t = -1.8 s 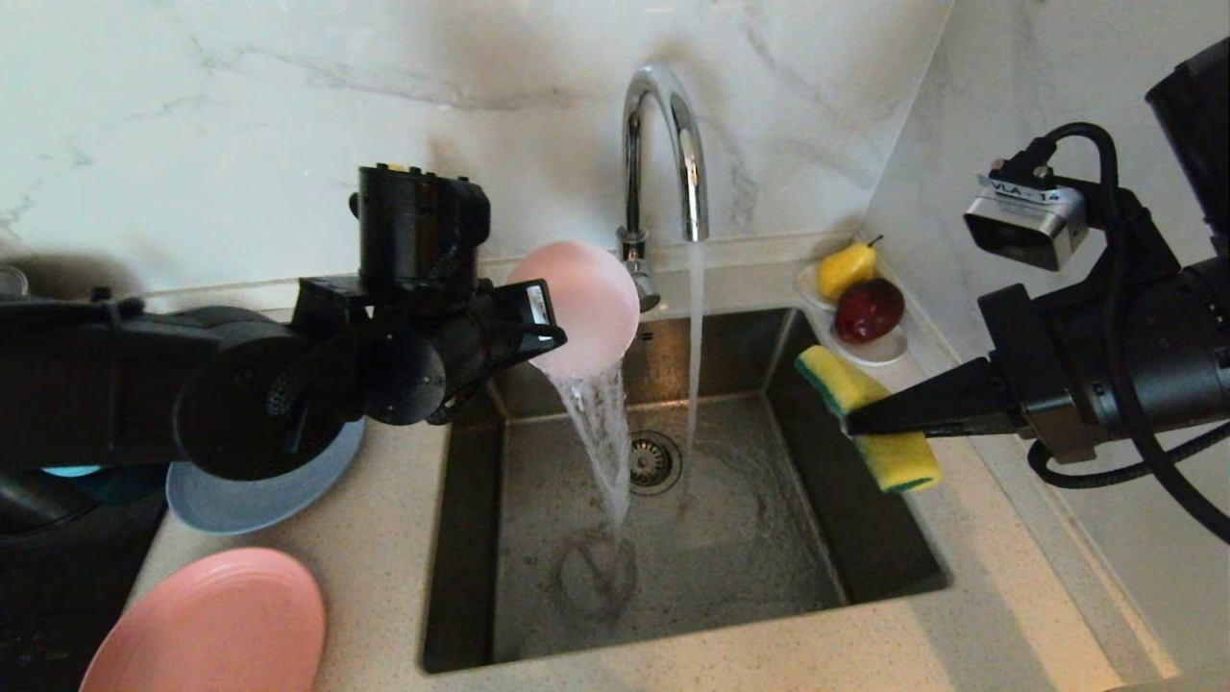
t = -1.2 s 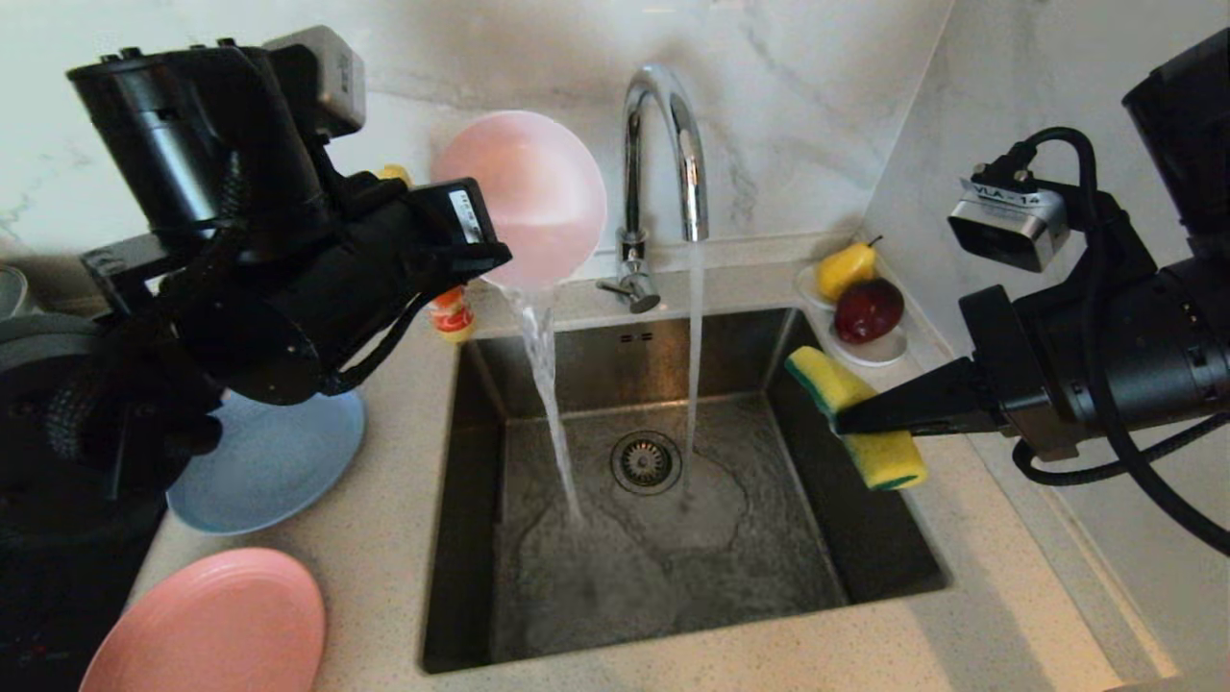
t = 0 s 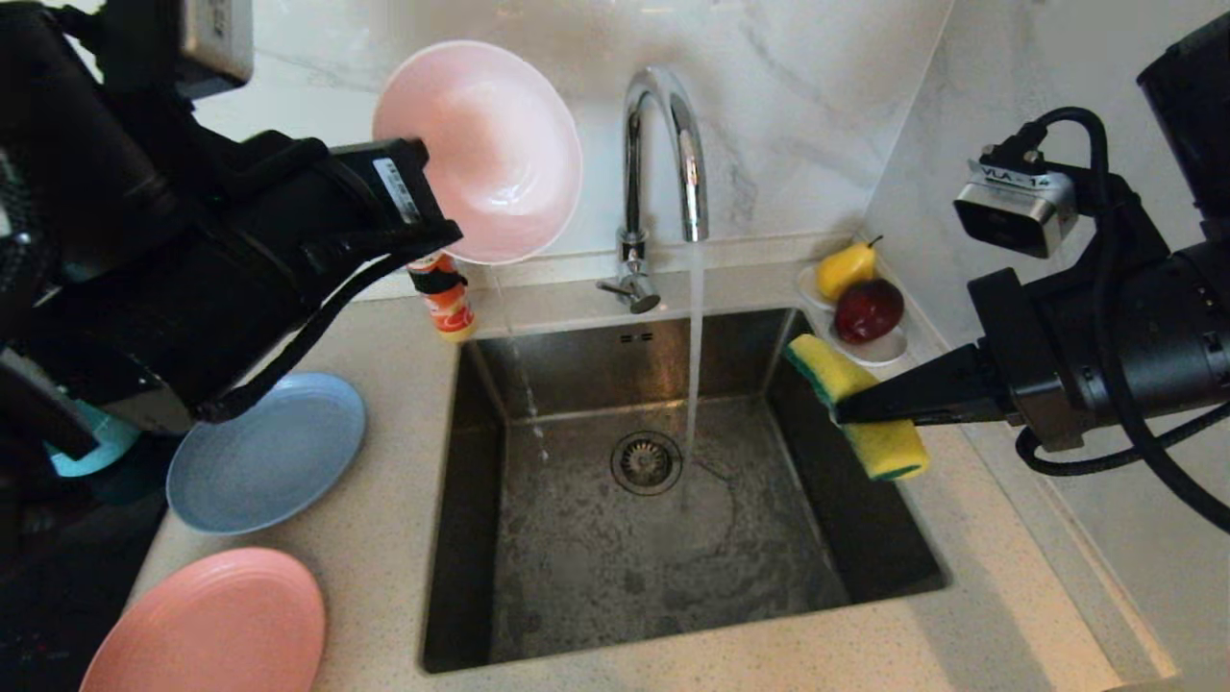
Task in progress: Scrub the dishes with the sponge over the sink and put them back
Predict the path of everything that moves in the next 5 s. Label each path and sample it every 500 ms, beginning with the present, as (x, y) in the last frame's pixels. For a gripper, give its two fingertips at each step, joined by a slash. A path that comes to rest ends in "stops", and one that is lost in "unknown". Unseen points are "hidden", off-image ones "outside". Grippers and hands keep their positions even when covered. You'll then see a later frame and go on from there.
pink bowl: (477, 152) (452, 318) (250, 356) (43, 398) (0, 467) hidden hidden (0, 606) stops
robot's left gripper: (411, 152)/(413, 152) (400, 322)/(401, 321) (191, 380)/(192, 379) outside outside outside outside outside outside outside outside

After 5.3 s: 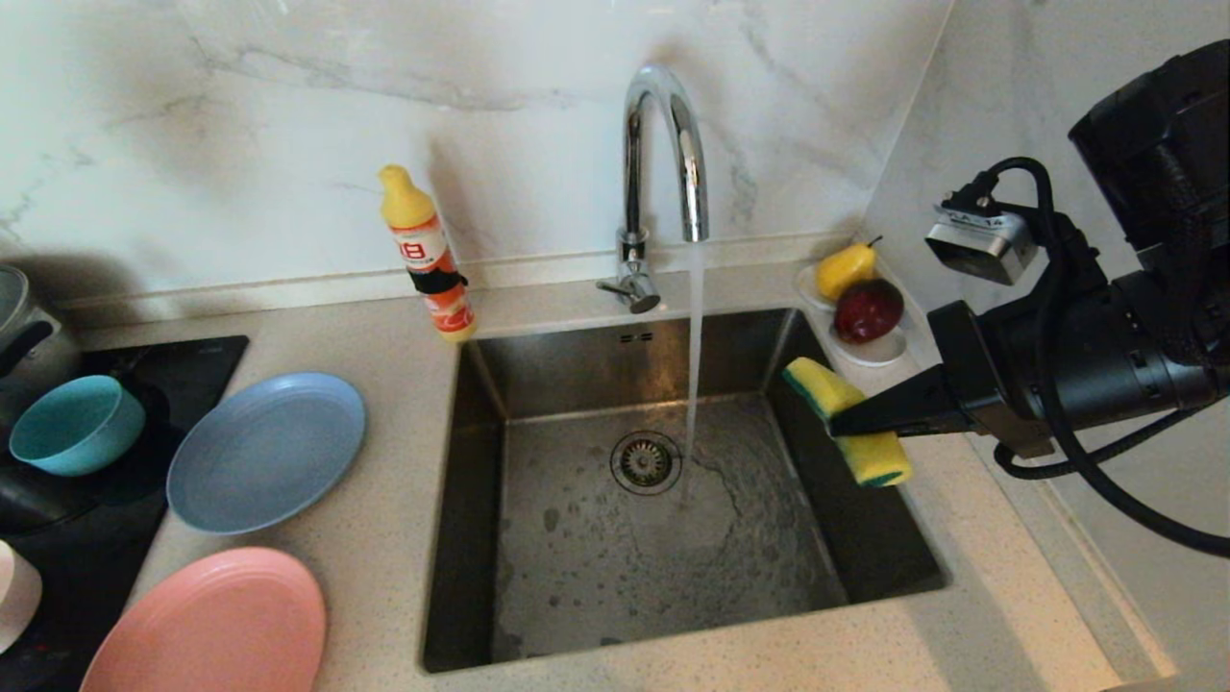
blue plate: (265, 452) (265, 452) (265, 452) (265, 452) (265, 452) (265, 452) (265, 452) (265, 452) (265, 452) (292, 440) (300, 436)
yellow and green sponge: (848, 421) (849, 425) (849, 430) (848, 434) (852, 436) (858, 437) (861, 436) (873, 438) stops
robot's left gripper: outside (11, 474)/(12, 473) (73, 524)/(141, 494) (120, 530)/(208, 488) (142, 527)/(231, 477) (166, 524)/(248, 470) (178, 507)/(253, 449) (184, 503)/(256, 445) (185, 505)/(257, 447) (206, 490)/(238, 464) (220, 479)/(220, 479)
robot's right gripper: (845, 425)/(846, 426) (846, 429)/(847, 430) (843, 431)/(845, 432) (844, 438)/(845, 438) (847, 440)/(848, 441) (855, 440)/(856, 441) (859, 441)/(861, 442) (871, 440)/(872, 441) stops

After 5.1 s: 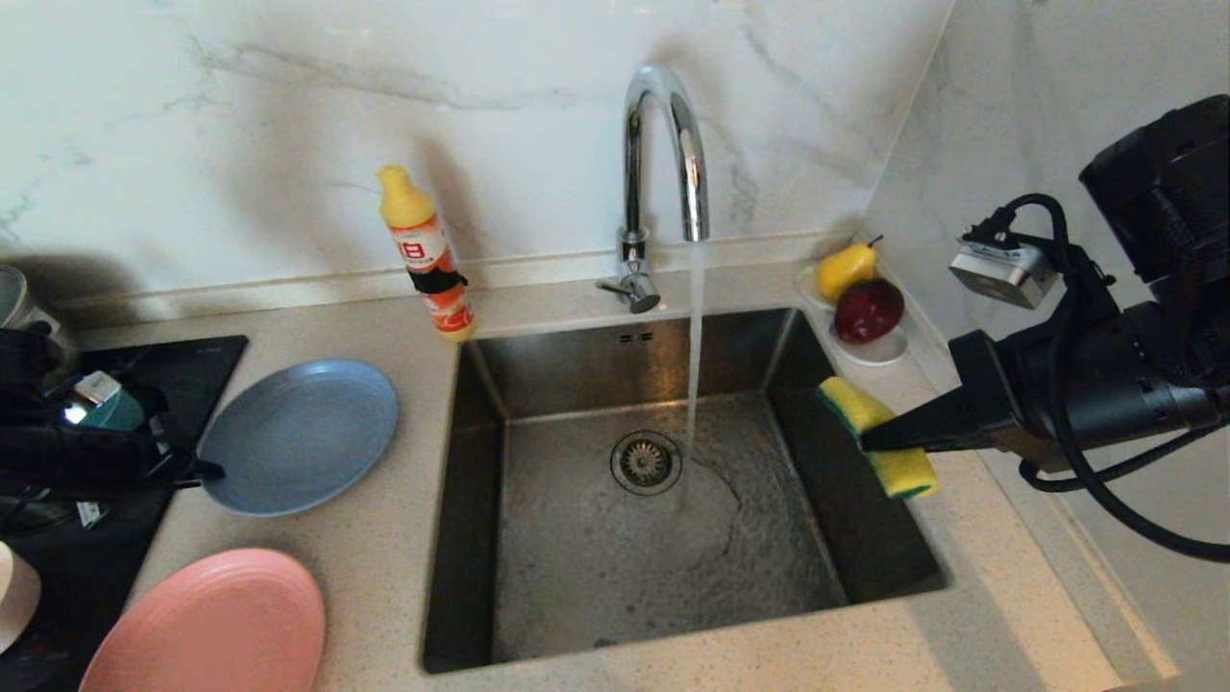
blue plate: (298, 436) (239, 401) (184, 417) (275, 433) (365, 449) (457, 461) (563, 428) (628, 408) (669, 410) (654, 415) (599, 404)
yellow and green sponge: (876, 436) (874, 434) (869, 434) (867, 435) (866, 436) (867, 436) (896, 426) (928, 426) (946, 425) (946, 431) (940, 434)
robot's left gripper: (214, 478)/(215, 477) (138, 432)/(139, 432) (67, 445)/(68, 445) (99, 482)/(100, 482) (209, 500)/(210, 500) (347, 445)/(348, 444) (473, 414)/(474, 414) (529, 405)/(530, 405) (576, 410)/(577, 409) (599, 435)/(600, 434) (516, 412)/(517, 412)
robot's right gripper: (875, 441)/(876, 442) (872, 438)/(873, 439) (868, 438)/(869, 439) (866, 441)/(867, 442) (864, 444)/(865, 445) (863, 441)/(864, 441) (888, 428)/(889, 429) (921, 426)/(922, 427) (939, 428)/(940, 429) (939, 429)/(941, 430) (930, 438)/(931, 439)

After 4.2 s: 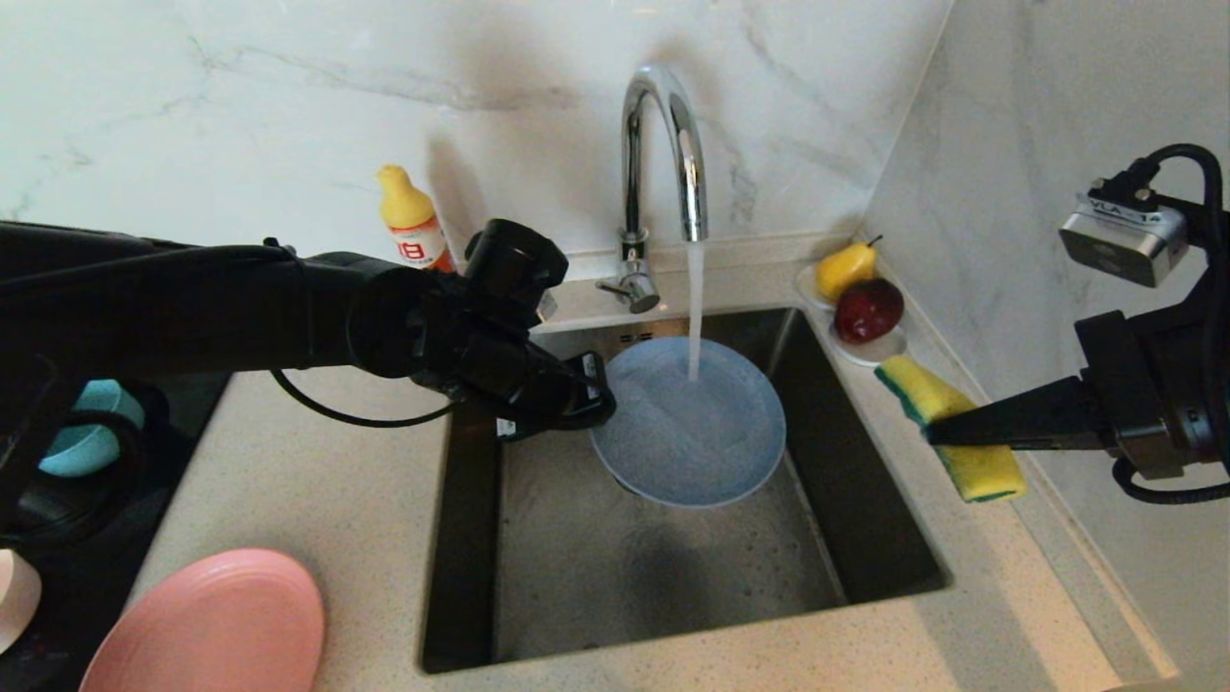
blue plate: (686, 421) (632, 411) (578, 400) (530, 387) (517, 371) (562, 404) (567, 435) (573, 467) (579, 494) (585, 495) (594, 503)
yellow and green sponge: (949, 429) (943, 432) (937, 435) (931, 439) (926, 441) (904, 450) (803, 514) (703, 577) (611, 636) (581, 653) (563, 634)
robot's left gripper: (593, 419)/(594, 418) (576, 432)/(577, 432) (484, 395)/(485, 395) (445, 369)/(446, 369) (428, 348)/(430, 348) (465, 386)/(466, 386) (464, 445)/(465, 445) (462, 453)/(463, 453) (461, 455)/(462, 455) (462, 454)/(463, 455) (476, 463)/(477, 464)
robot's right gripper: (941, 432)/(942, 433) (937, 431)/(938, 432) (925, 440)/(926, 441) (924, 439)/(926, 440) (921, 445)/(922, 446) (899, 451)/(900, 451) (818, 559)/(819, 558) (694, 602)/(696, 601) (598, 635)/(600, 635) (576, 657)/(578, 657) (560, 636)/(562, 636)

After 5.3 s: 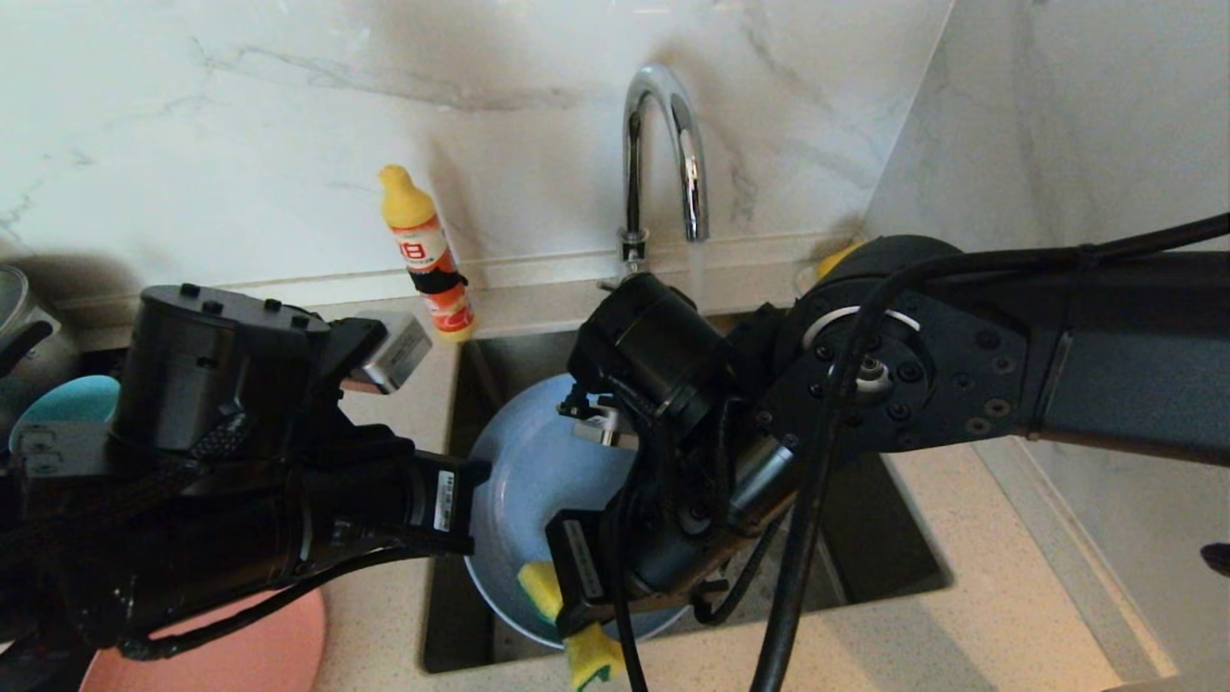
blue plate: (596, 509) (596, 509) (595, 514) (598, 532) (600, 543) (600, 537) stops
yellow and green sponge: (569, 625) (591, 583) (606, 546) (614, 518) (605, 511) (594, 555) (608, 580) (644, 554) (650, 515) (612, 526) (587, 591)
robot's left gripper: (479, 469)/(480, 469) (481, 472)/(483, 472) (482, 476)/(483, 476) (480, 493)/(481, 493) stops
robot's right gripper: (569, 620)/(571, 620) (592, 576)/(594, 576) (610, 535)/(612, 536) (625, 508)/(627, 508) (599, 499)/(602, 500) (573, 549)/(575, 549) (617, 564)/(619, 564) (662, 541)/(664, 541) (659, 497)/(661, 497) (610, 516)/(612, 516) (591, 578)/(593, 578)

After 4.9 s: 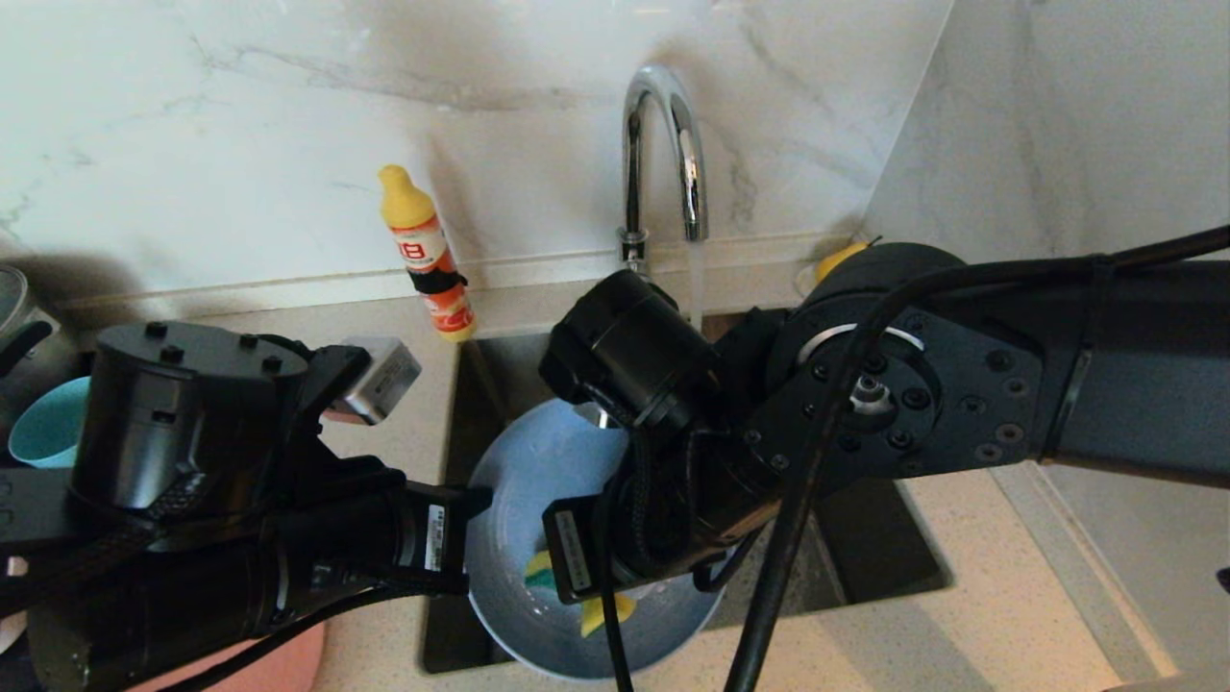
blue plate: (598, 532) (599, 530) (598, 531) (601, 530) (618, 511) (656, 481) (688, 454) (695, 445) (662, 441) (587, 409) (511, 377)
yellow and green sponge: (580, 590) (631, 600) (663, 556) (678, 487) (727, 431) (859, 403) (949, 390) (959, 405) (953, 419) (930, 425) (907, 432)
robot's left gripper: (481, 496)/(482, 496) (482, 493)/(483, 494) (478, 494)/(479, 495) (476, 497)/(478, 497) (494, 482)/(495, 482) (550, 475)/(551, 475) (603, 446)/(604, 446) (625, 435)/(626, 435) (573, 432)/(574, 432) (458, 378)/(459, 378) (387, 354)/(388, 354)
robot's right gripper: (587, 571)/(589, 570) (634, 592)/(636, 592) (678, 537)/(680, 537) (672, 475)/(674, 475) (716, 412)/(718, 412) (871, 381)/(873, 381) (950, 389)/(952, 390) (954, 401)/(955, 402) (952, 425)/(954, 425) (909, 423)/(911, 423) (893, 434)/(895, 434)

